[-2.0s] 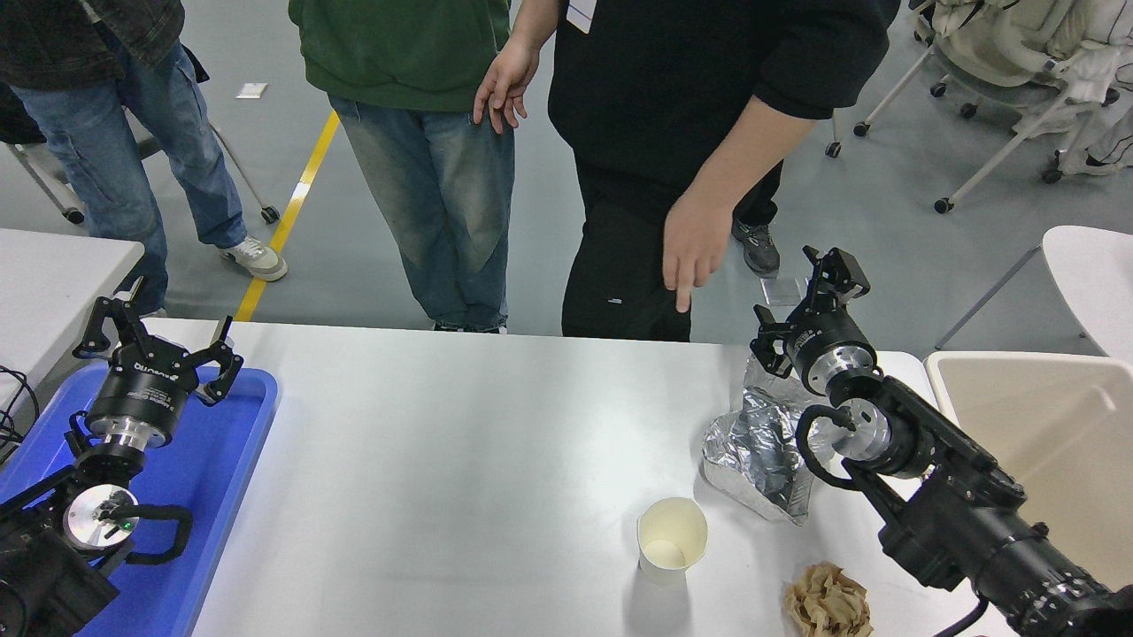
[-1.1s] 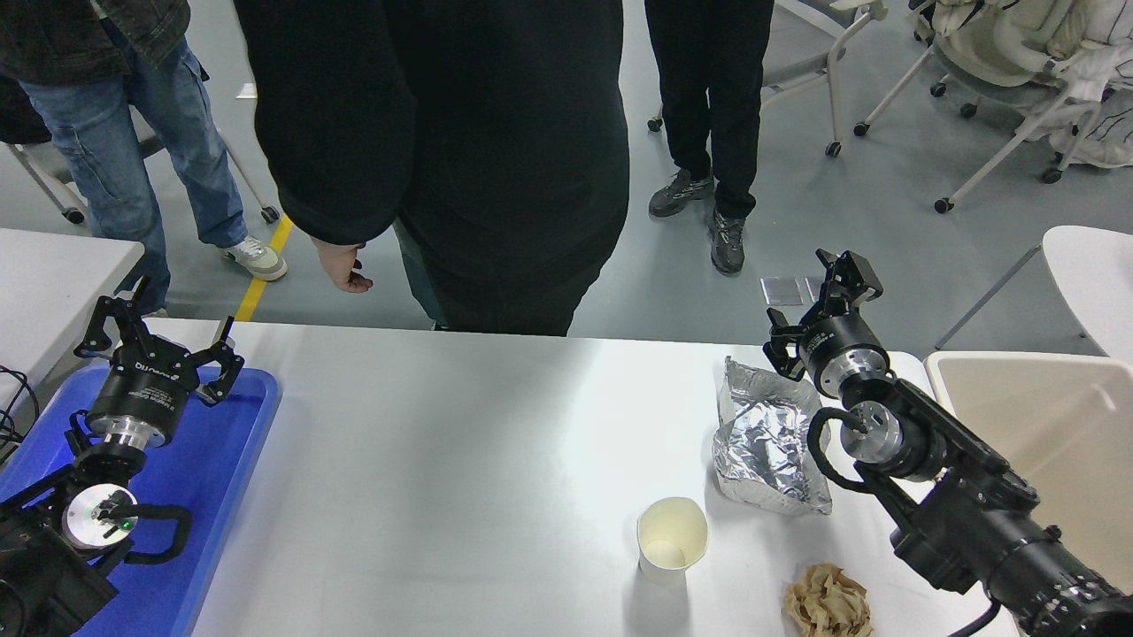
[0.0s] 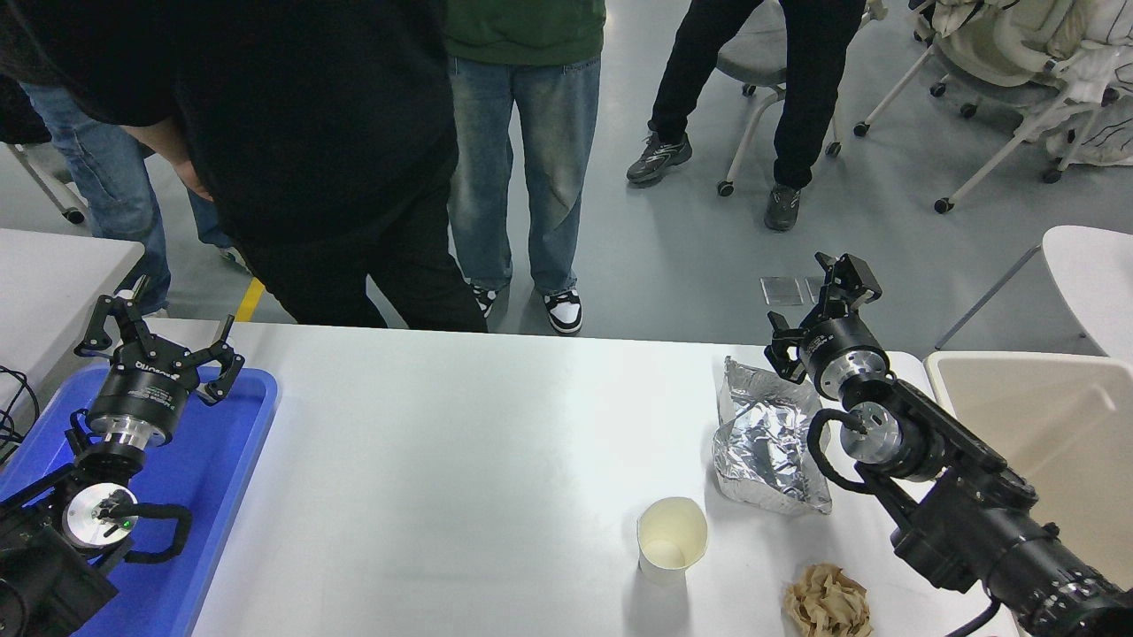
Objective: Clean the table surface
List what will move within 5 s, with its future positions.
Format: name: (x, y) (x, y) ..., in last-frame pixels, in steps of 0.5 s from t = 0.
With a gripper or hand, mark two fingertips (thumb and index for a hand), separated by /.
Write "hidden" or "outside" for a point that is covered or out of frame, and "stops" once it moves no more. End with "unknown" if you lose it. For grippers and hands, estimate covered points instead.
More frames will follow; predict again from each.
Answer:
white paper cup: (669, 541) (669, 541) (669, 541) (669, 541) (669, 541) (669, 541) (669, 541) (669, 541) (678, 541) (710, 528) (808, 437)
left hand of person in black: outside outside (86, 156)/(86, 174) (135, 175)/(138, 197) (173, 196)/(170, 218) (135, 200)/(135, 221) (107, 196)/(107, 216) (138, 191)/(138, 209) (127, 191)/(129, 211) stops
right hand of person in black: (207, 195)/(202, 202) (200, 244)/(212, 261) (274, 202)/(292, 221) (355, 120)/(375, 134) (317, 111)/(345, 126) (302, 62)/(318, 71) (287, 13)/(309, 36) (278, 35)/(287, 64) (282, 43)/(292, 68) (311, 77)/(328, 96) (353, 114)/(376, 127)
robot's right gripper: (824, 251)/(779, 305) (845, 251)/(805, 308) (815, 282)/(808, 343) (767, 377)/(806, 402) (756, 464)/(811, 463) (725, 510)/(784, 512) (690, 542)/(749, 548) (669, 542)/(724, 549) (682, 544)/(682, 544) (709, 535)/(709, 535) (807, 447)/(807, 447)

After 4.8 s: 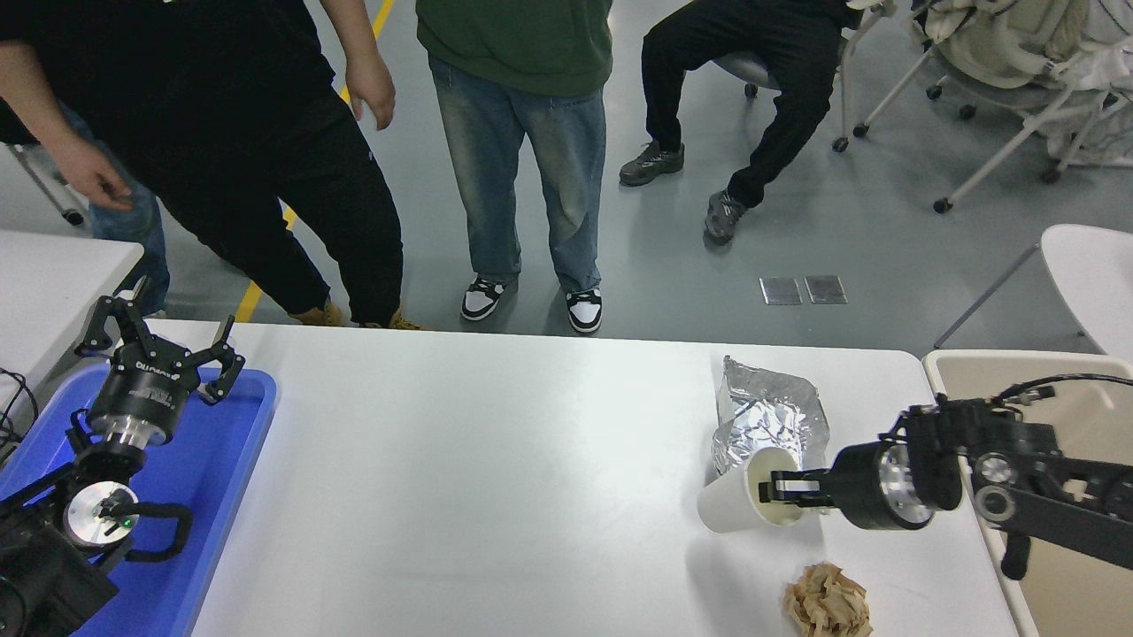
white paper cup: (749, 492) (891, 361) (944, 331) (1031, 348) (1054, 396) (1055, 439) (1030, 461) (1020, 464) hidden hidden hidden
right hand of person in black: (356, 115)/(381, 127) (349, 113)/(370, 126) (340, 106)/(361, 122) (340, 113)/(359, 132) stops
robot's right gripper: (759, 487)/(759, 487) (882, 377)/(882, 377) (950, 334)/(950, 334) (1041, 352)/(1041, 352) (1083, 392)/(1083, 392) (1056, 456)/(1056, 456) (1044, 468)/(1044, 468) (1044, 431)/(1090, 495) (1088, 418)/(1127, 486) (994, 334)/(996, 403) (854, 283)/(821, 345)

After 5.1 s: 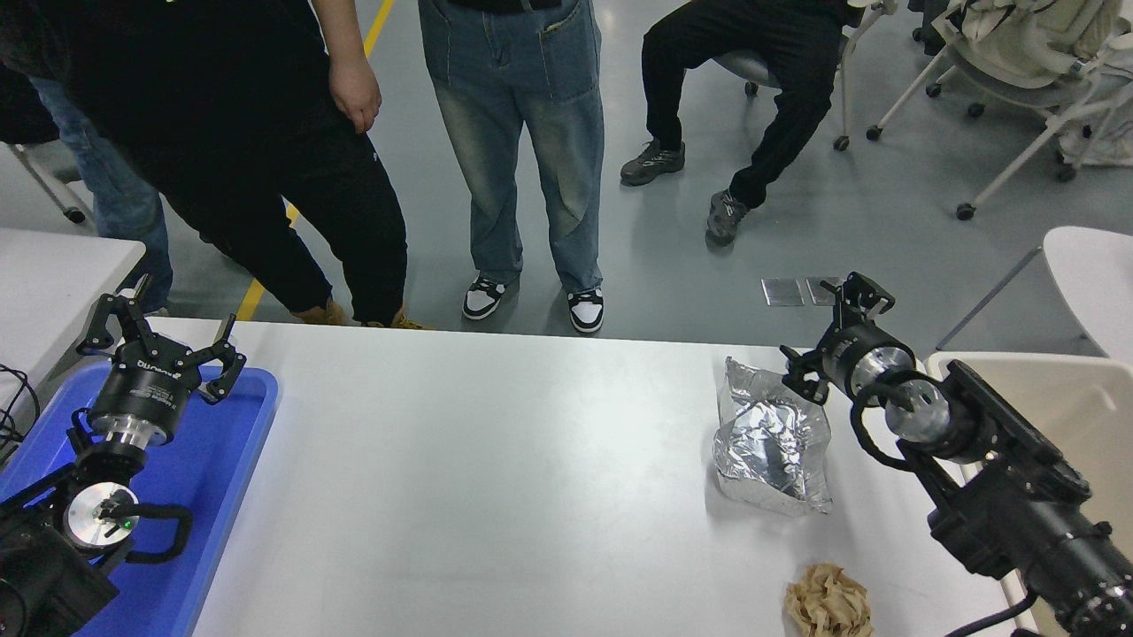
left hand of person in black: outside outside (124, 191)/(117, 211) (136, 183)/(136, 200) (142, 187)/(140, 203) (144, 188)/(141, 204) (143, 186)/(141, 202) (145, 186)/(142, 202) (147, 186)/(144, 202) outside outside
left hand of person in green: outside outside outside outside outside (570, 66)/(557, 89) (503, 67)/(502, 84) outside outside outside outside
right hand of person in green: outside outside outside outside outside (724, 64)/(731, 76) (694, 75)/(691, 91) outside outside outside outside
robot's right gripper: (832, 281)/(793, 340) (796, 282)/(749, 335) (796, 268)/(747, 320) (780, 280)/(736, 333) (789, 278)/(742, 330) (767, 304)/(749, 363) (768, 349)/(798, 390) (821, 404)/(873, 424) (809, 438)/(864, 450) (780, 447)/(826, 455) (785, 456)/(785, 456)

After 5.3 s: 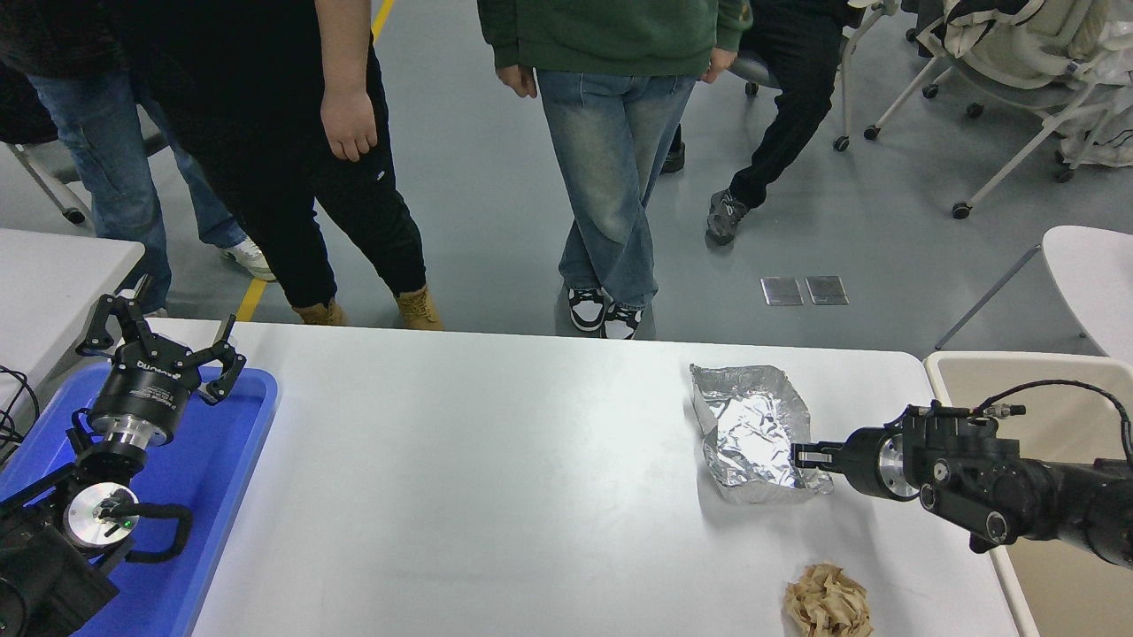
crumpled aluminum foil tray: (756, 432) (777, 416) (859, 363) (971, 298) (1054, 264) (1102, 266) (1126, 330) (1123, 416) (1124, 484) (1120, 508) hidden
left hand of person in black: outside (186, 95)/(179, 111) (97, 64)/(80, 81) outside outside (172, 41)/(165, 55) (216, 90)/(211, 104) (228, 109)/(224, 125) (219, 118)/(215, 134) (245, 111)/(241, 126) (236, 113)/(232, 127)
right hand of person in black: (333, 150)/(351, 161) (352, 141)/(367, 159) (289, 127)/(294, 165) outside outside (347, 68)/(354, 85) (397, 145)/(412, 157) (417, 134)/(430, 147) (416, 135)/(430, 149) (400, 148)/(415, 162) (395, 143)/(410, 158)
left hand of person in green: (533, 92)/(522, 96) (528, 99)/(518, 108) (502, 43)/(494, 51) (525, 108)/(516, 115) (476, 92)/(469, 99) outside outside outside outside outside outside
right hand of person in green: (710, 73)/(705, 81) (763, 87)/(747, 101) outside (703, 106)/(693, 119) (690, 90)/(680, 99) outside outside outside outside outside outside
robot's right gripper: (787, 453)/(787, 453) (804, 439)/(804, 439) (886, 393)/(886, 393) (1016, 321)/(1016, 321) (1083, 304)/(1083, 304) outside outside outside outside outside outside

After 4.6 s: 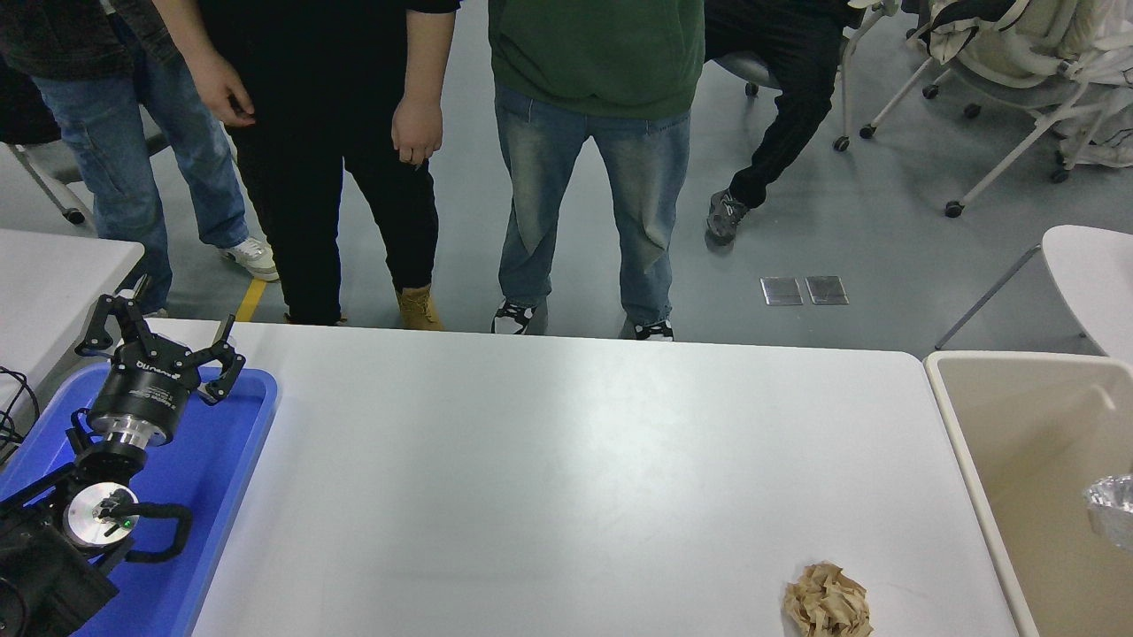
left hand of person in black: (251, 110)/(248, 124) (232, 113)/(228, 128) (225, 115)/(222, 130) (227, 116)/(224, 132) (223, 116)/(221, 131) (224, 115)/(222, 130) (227, 116)/(225, 130) (227, 117)/(225, 131) (218, 116)/(216, 131) (216, 116)/(213, 132) (264, 69)/(261, 86)
right hand of person in black: (397, 150)/(413, 165) (394, 142)/(410, 157) (417, 132)/(431, 147) (419, 131)/(433, 145) (410, 136)/(426, 148) (420, 136)/(435, 150) (425, 135)/(439, 150) (424, 136)/(438, 150) (410, 140)/(424, 154) (411, 138)/(425, 153) (352, 119)/(363, 138)
robot's right gripper: outside outside (1082, 411)/(1121, 476) (975, 314)/(966, 381) (890, 297)/(848, 356) (856, 269)/(805, 325) (853, 273)/(795, 327) (847, 296)/(794, 352) (935, 325)/(891, 387) (955, 405)/(957, 475) (905, 575)/(963, 619)

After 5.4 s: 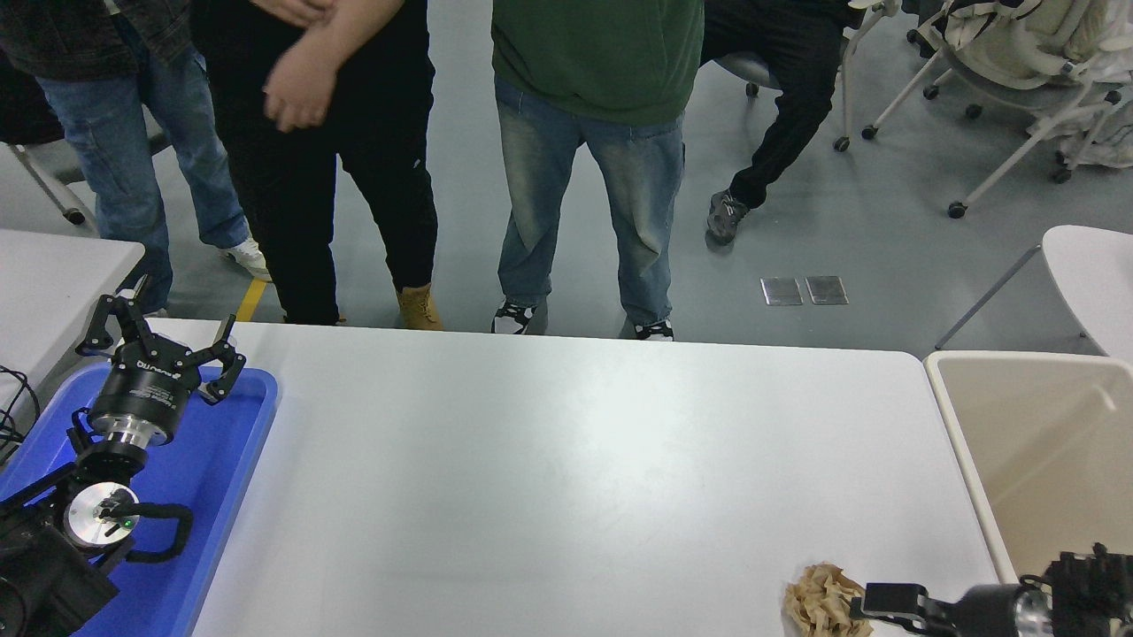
crumpled brown paper ball: (828, 603) (828, 603) (813, 602) (816, 592) (866, 559) (954, 463) (1030, 405) (1101, 362) (1123, 391) (1107, 449) (1068, 496)
left hand of person in black: (328, 4)/(326, 21) outside (315, 2)/(306, 16) (301, 34)/(288, 62) (211, 73)/(206, 91) (212, 114)/(210, 130) (222, 125)/(219, 141) (225, 126)/(221, 143) stops
right hand of person in black: (267, 96)/(273, 122) (216, 18)/(220, 47) (216, 19)/(220, 49) (258, 71)/(263, 96) (419, 115)/(428, 131) (411, 144)/(424, 159) (407, 144)/(421, 157) (421, 135)/(435, 147) stops
robot's right gripper: (854, 606)/outside (795, 590)/(855, 623) (772, 604)/(817, 627) (803, 605)/(803, 605) (857, 578)/(857, 578) (938, 477)/(938, 477) (1041, 408)/(1041, 408) (1099, 373)/(1099, 373) (1126, 392)/(1128, 394) (1100, 448)/(1109, 455) (1052, 464)/(1120, 521)

